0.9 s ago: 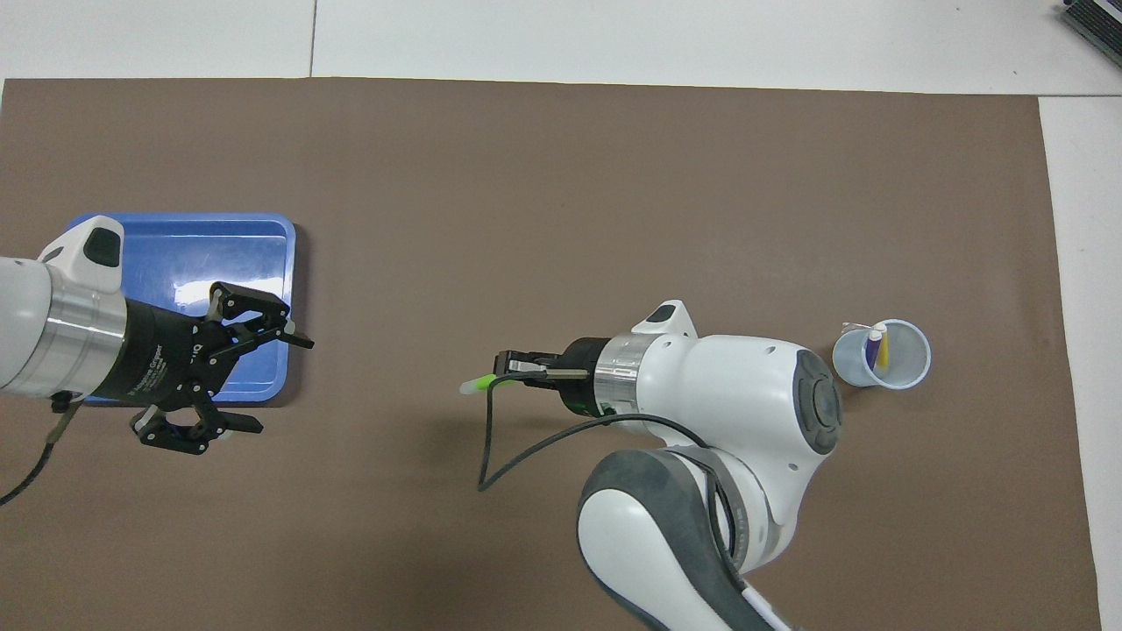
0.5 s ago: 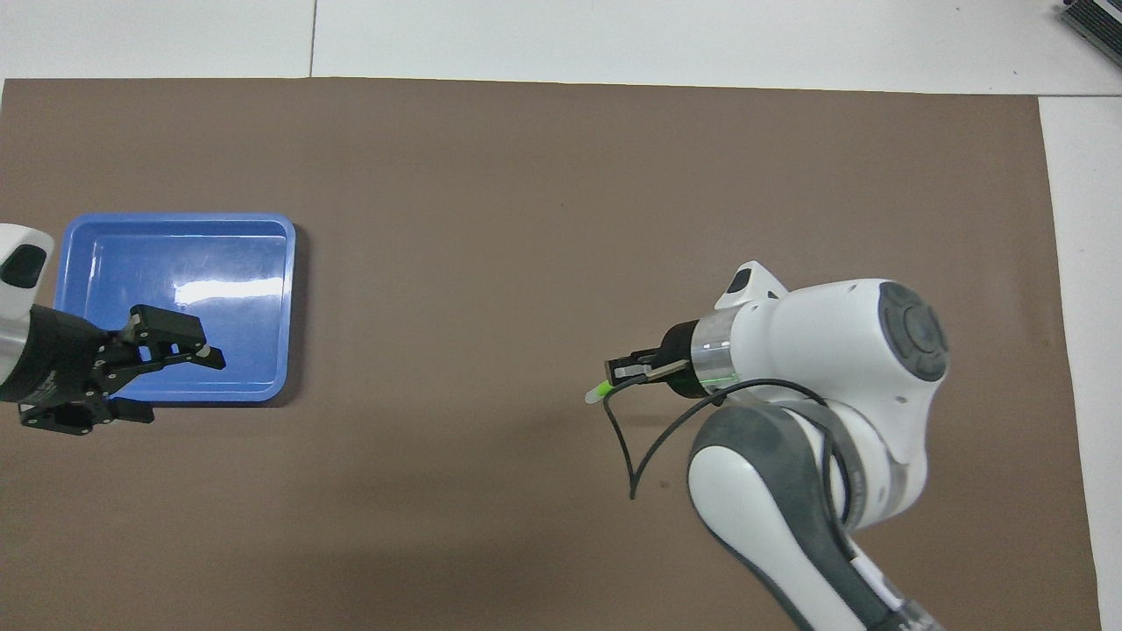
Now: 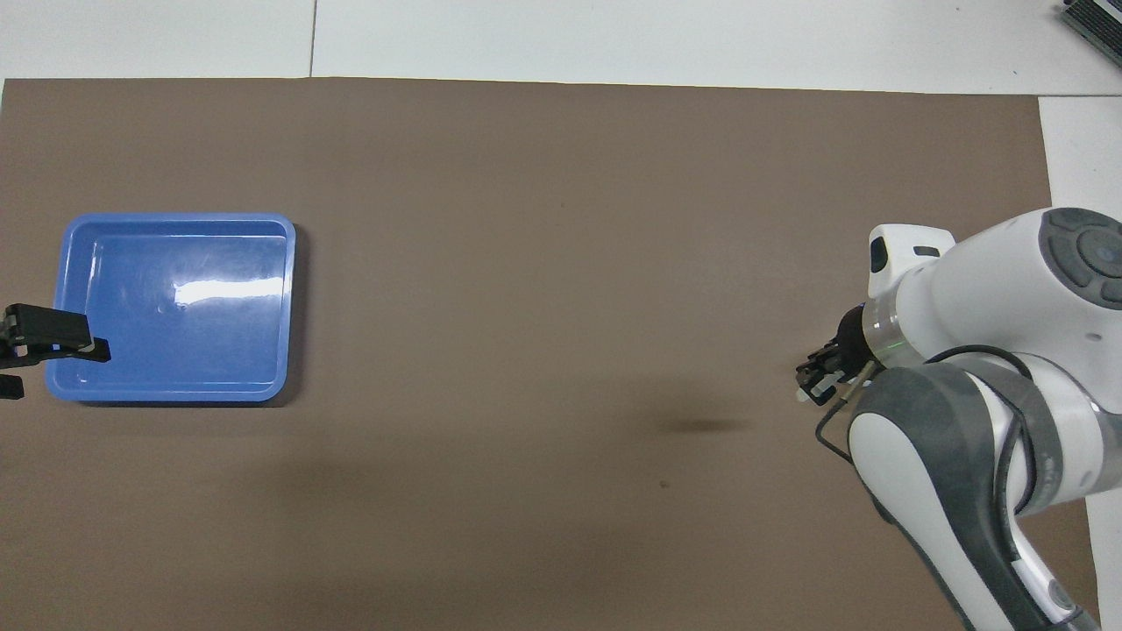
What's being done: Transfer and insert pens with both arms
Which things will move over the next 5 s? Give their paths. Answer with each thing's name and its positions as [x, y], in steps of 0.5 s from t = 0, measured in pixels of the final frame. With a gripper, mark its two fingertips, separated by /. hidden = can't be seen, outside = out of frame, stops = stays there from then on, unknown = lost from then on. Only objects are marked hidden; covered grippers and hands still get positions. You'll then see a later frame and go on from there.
green pen with white tip: [817, 384] hidden [882, 352] [884, 358] [878, 366] hidden [878, 366] stops
robot's left gripper: [97, 351]/[15, 386] [94, 322]/[12, 357] [81, 298]/outside [72, 275]/outside [64, 280]/outside [82, 287]/outside [94, 286]/outside [110, 283]/[7, 289] stops
robot's right gripper: [814, 362]/[804, 372] [885, 332]/[880, 345] [883, 333]/[879, 346] [896, 346]/[891, 358] [900, 326]/[880, 374] [879, 325]/[834, 379] [894, 327]/[829, 366] [897, 308]/[829, 335] [900, 328]/[832, 354] stops

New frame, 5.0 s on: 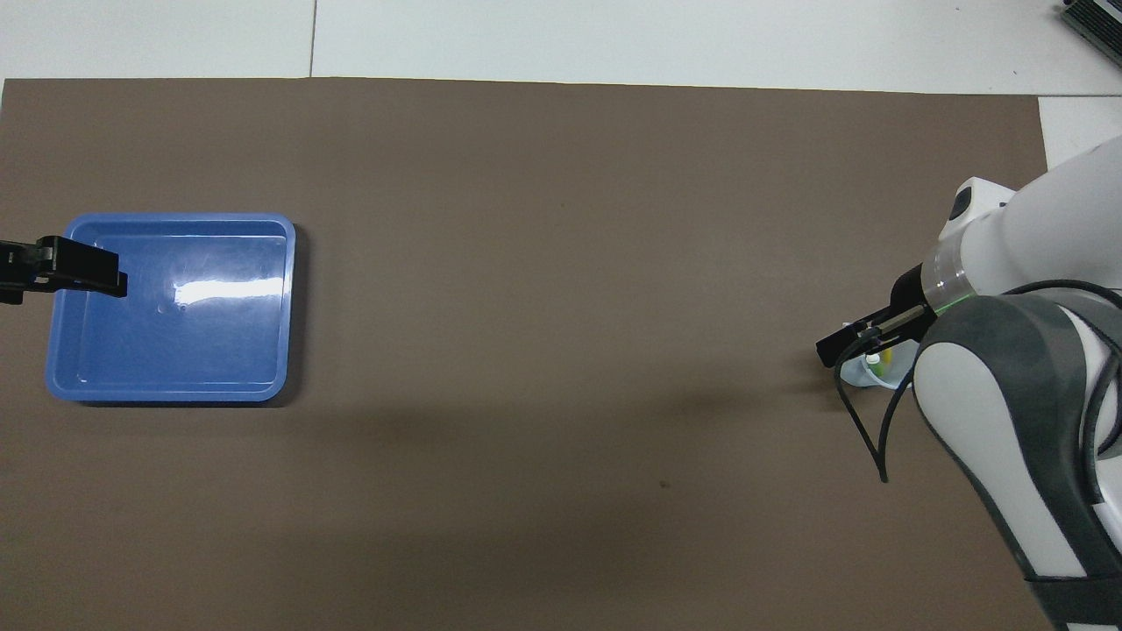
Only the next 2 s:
robot's right gripper: [894, 328]/[826, 355] [905, 320]/[836, 345] [933, 315]/[857, 332] [1013, 318]/[929, 330] [1036, 314]/[949, 326]

